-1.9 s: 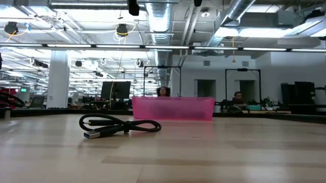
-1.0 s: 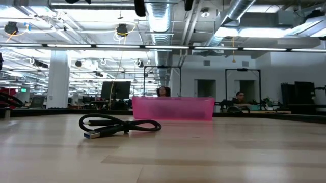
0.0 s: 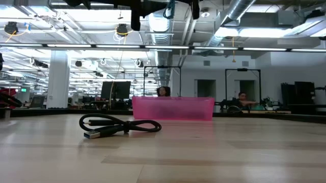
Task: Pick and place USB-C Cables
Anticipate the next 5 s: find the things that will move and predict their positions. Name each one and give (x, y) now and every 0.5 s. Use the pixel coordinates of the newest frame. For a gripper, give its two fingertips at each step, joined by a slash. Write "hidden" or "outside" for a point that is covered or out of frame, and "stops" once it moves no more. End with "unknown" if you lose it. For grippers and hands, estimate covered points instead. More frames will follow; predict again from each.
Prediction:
coiled teal USB cable: (170, 6) (182, 37) (186, 79) (183, 88) (182, 93) (181, 99) hidden hidden hidden hidden hidden
robot's left gripper: (169, 5)/outside (163, 28)/(168, 17) outside (134, 17)/(135, 12) (119, 38)/(119, 34) (120, 55)/(121, 51) (124, 55)/(126, 52) (124, 56)/(126, 52) (124, 56)/(126, 53) (123, 58)/(125, 54) (118, 62)/(123, 57)
robot's right gripper: outside (174, 31)/(174, 31) (174, 71)/(174, 71) (168, 83)/(168, 83) (172, 94)/(172, 94) (173, 102)/(173, 102) (170, 104)/(170, 104) (171, 109)/(171, 109) (169, 108)/(168, 107) (170, 105)/(168, 104) (177, 67)/(176, 69)

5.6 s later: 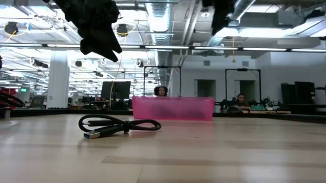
coiled black USB cable: (120, 126) (120, 126) (120, 126) (120, 126) (120, 126) (120, 126) (120, 126) (119, 126) (120, 126) (124, 107) (127, 33)
robot's left gripper: (117, 60)/(121, 53) (122, 67)/(125, 60) (129, 102)/(133, 99) (132, 97)/(137, 90) (127, 89)/(135, 81) (130, 85)/(139, 78) (129, 87)/(137, 79) (135, 106)/(145, 101) (137, 136)/(146, 140) (141, 136)/(142, 136) (154, 25)/(154, 25)
robot's right gripper: (211, 28)/(212, 36) outside outside outside/(275, 10) outside/(281, 9) outside/(296, 6) outside/(295, 5) outside/(294, 5) outside/(294, 4) outside/(287, 1) outside

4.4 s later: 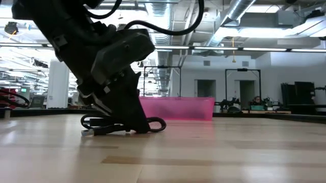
coiled black USB cable: (123, 125) (127, 33) hidden hidden hidden hidden hidden (143, 3) (148, 26) (156, 64) (153, 81)
robot's left gripper: (138, 145)/(139, 145) (158, 46)/(159, 46) outside outside outside outside outside outside (120, 2)/outside (115, 12)/outside (111, 20)/(113, 2)
robot's right gripper: outside/(288, 3) outside outside outside outside outside outside outside (157, 13)/(157, 14) (156, 55)/(156, 55) (152, 74)/(152, 74)

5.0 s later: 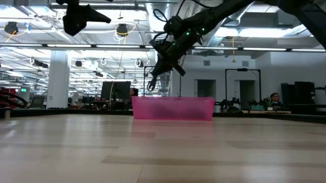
coiled black USB cable: (153, 81) (175, 77) (175, 86) (176, 95) hidden hidden hidden hidden hidden hidden hidden
robot's left gripper: (111, 20)/(113, 2) (108, 26)/(111, 10) (104, 32)/(108, 16) (104, 33)/(107, 18) (103, 34)/(106, 20) (103, 35)/(107, 20) (103, 32)/(107, 17) outside outside outside outside
robot's right gripper: (152, 74)/(152, 74) (166, 70)/(166, 70) (171, 86)/(171, 86) (168, 94)/(168, 94) (166, 98)/(166, 98) (165, 98)/(165, 97) (165, 82)/(166, 82) (187, 8)/(189, 12) outside outside outside

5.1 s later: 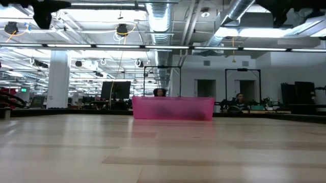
robot's left gripper: (70, 4)/outside (82, 31)/(78, 17) (85, 43)/(80, 28) stops
robot's right gripper: outside/(254, 2) (258, 8)/(250, 23) (259, 17)/(250, 32) (256, 38)/(249, 50) (257, 51)/(251, 62) stops

